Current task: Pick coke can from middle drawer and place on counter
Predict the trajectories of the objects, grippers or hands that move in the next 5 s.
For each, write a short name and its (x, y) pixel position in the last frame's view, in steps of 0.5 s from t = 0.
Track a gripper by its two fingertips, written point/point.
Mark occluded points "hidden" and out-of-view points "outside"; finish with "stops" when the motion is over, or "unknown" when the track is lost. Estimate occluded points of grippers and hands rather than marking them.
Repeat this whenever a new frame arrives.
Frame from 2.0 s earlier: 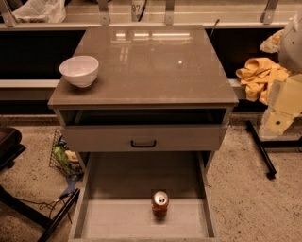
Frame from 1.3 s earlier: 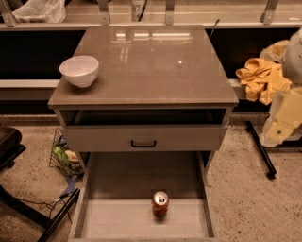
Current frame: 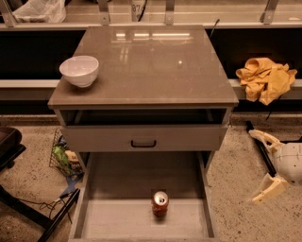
red coke can: (160, 204) (160, 204) (160, 204) (160, 204) (160, 204) (160, 204) (160, 204) (160, 204) (159, 206) (160, 203) (166, 190)
white robot gripper with cream fingers: (250, 132)/(249, 201) (243, 136)/(241, 204) (219, 148)/(214, 212) (195, 159)/(190, 218) (182, 165)/(177, 221) (172, 171)/(168, 224) (167, 176)/(162, 227) (159, 187)/(156, 219) (156, 192)/(154, 213) (158, 188)/(155, 209) (164, 175)/(162, 196)

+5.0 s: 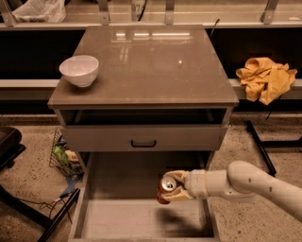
red coke can: (166, 190) (177, 158) (188, 126) (200, 106) (208, 96) (200, 83) (191, 75) (192, 75) (194, 70) (196, 63) (199, 53)
white robot gripper with cream fingers: (164, 175)/(162, 196) (174, 141)/(173, 162) (185, 107)/(184, 127) (198, 87)/(196, 106) (206, 78)/(203, 95) (197, 65)/(195, 80) (184, 61)/(184, 72) (185, 61)/(184, 72) (186, 58)/(185, 69) (188, 51)/(187, 61) (192, 42)/(190, 51)

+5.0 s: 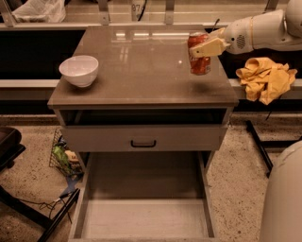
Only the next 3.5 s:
red coke can: (199, 53) (191, 52) (176, 47) (168, 50) (159, 54) (153, 56) stops
white robot gripper with cream fingers: (192, 42)/(190, 51) (184, 40)/(182, 50) (169, 37)/(167, 46) (161, 40)/(158, 49) (153, 43)/(150, 53) (148, 44)/(145, 55) stops

